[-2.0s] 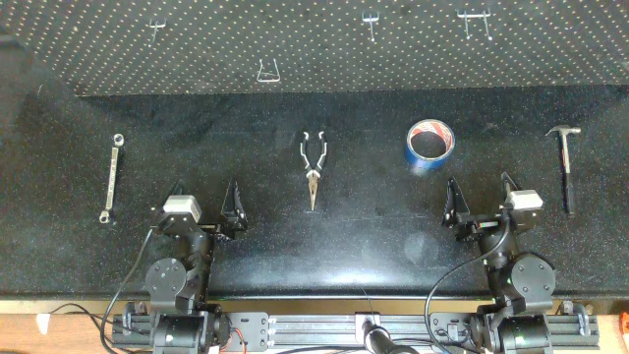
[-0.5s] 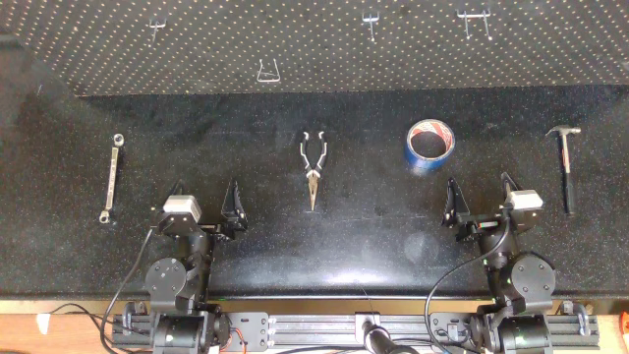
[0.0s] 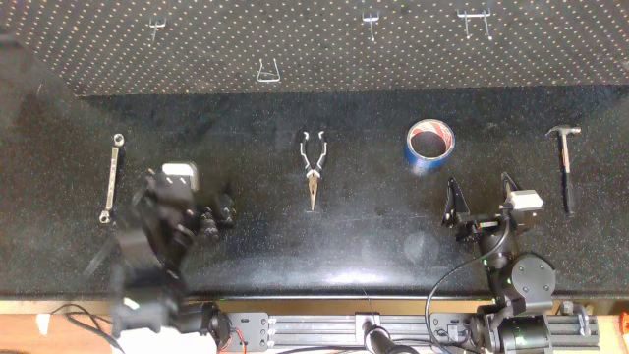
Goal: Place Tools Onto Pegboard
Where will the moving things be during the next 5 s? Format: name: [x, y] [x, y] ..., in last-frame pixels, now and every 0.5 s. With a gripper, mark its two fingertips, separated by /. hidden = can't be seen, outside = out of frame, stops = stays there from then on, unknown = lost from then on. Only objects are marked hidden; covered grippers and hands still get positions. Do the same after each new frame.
silver ring wrench: [112, 178] [112, 178] [112, 178] [112, 178] [137, 156] [172, 109] [167, 85] [171, 72] [175, 59] stops
left gripper: [169, 184]/[226, 182] [86, 189]/[126, 188] [104, 178]/[143, 177] [106, 174]/[131, 174] [134, 150]/[143, 150] [167, 103]/[177, 103] [157, 83]/[172, 82] [152, 79]/[180, 77] [146, 76]/[189, 72] [214, 156]/[260, 155] [271, 168]/[316, 169]

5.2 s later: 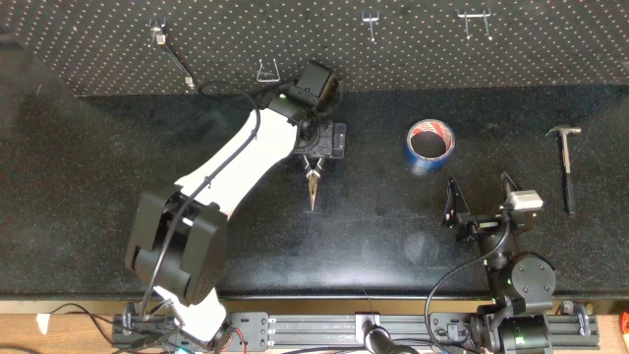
needle-nose pliers: [313, 166] [313, 166] [313, 166] [313, 166] [312, 166] [266, 131] [245, 72] [252, 46] [254, 41] [263, 60] [265, 64]
left gripper: [292, 154]/[334, 155] [293, 155]/[333, 155] [294, 155]/[332, 155] [296, 155]/[330, 155] [300, 155]/[323, 155] [255, 121]/[275, 119] [233, 63]/[255, 60] [239, 37]/[264, 35] [240, 32]/[265, 30] [211, 50]/[260, 48] [182, 136]/[235, 135]

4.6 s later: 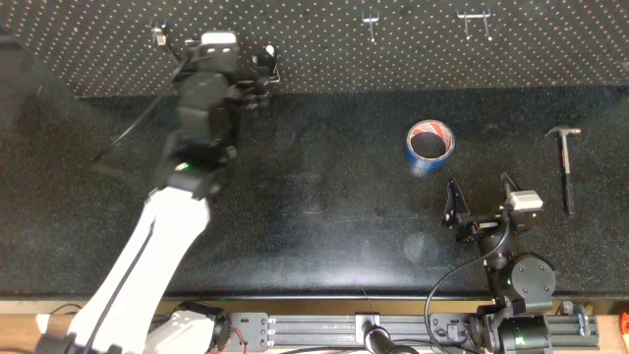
left gripper: [205, 54]/[259, 51] [176, 156]/[229, 156] [176, 172]/[230, 171] [176, 178]/[231, 178] stops
right gripper: [451, 177]/[504, 172] [451, 177]/[504, 172] [451, 177]/[504, 172] [451, 177]/[504, 172] [451, 177]/[504, 172] [451, 176]/[504, 172] [451, 175]/[504, 171] [433, 169]/[477, 163] [415, 162]/[449, 155] [397, 149]/[423, 141] [383, 110]/[400, 104]

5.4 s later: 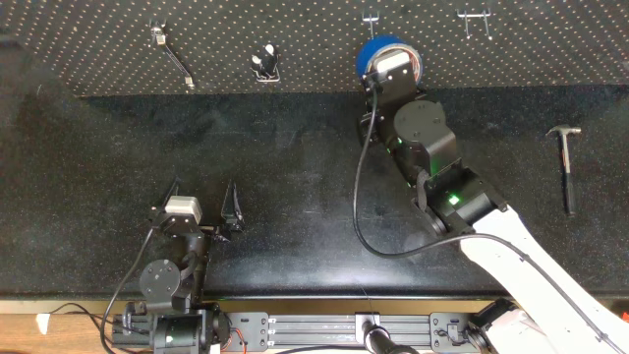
blue tape roll: [389, 64] [375, 49] [374, 37] stops
small claw hammer: [566, 166] [566, 166] [566, 166] [566, 166] [566, 166] [566, 166] [566, 166] [566, 166] [566, 166] [540, 134] [508, 93]
right gripper: [372, 79]/[381, 75] [358, 64]/[367, 60] [355, 53]/[364, 49] [346, 70]/[365, 60] [337, 87]/[366, 72] [454, 166]/[498, 161] [525, 183]/[567, 183] [540, 183]/[578, 183] [545, 183]/[580, 183] [526, 153]/[552, 153] [500, 116]/[517, 115]

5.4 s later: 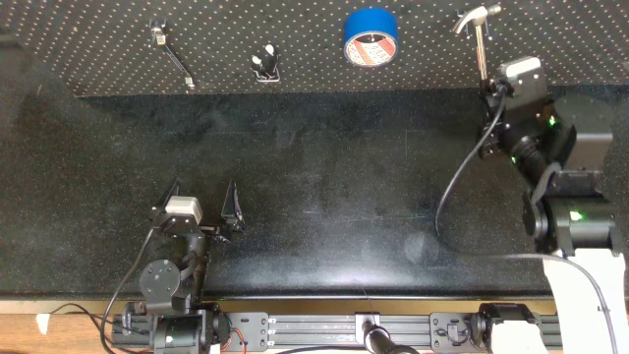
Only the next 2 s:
small claw hammer: [482, 61] [480, 54] [475, 51] [472, 43] [472, 41]
right gripper: [480, 87]/[489, 85] [478, 77]/[488, 76] [466, 89]/[487, 86] [446, 154]/[498, 144] [455, 177]/[510, 171]

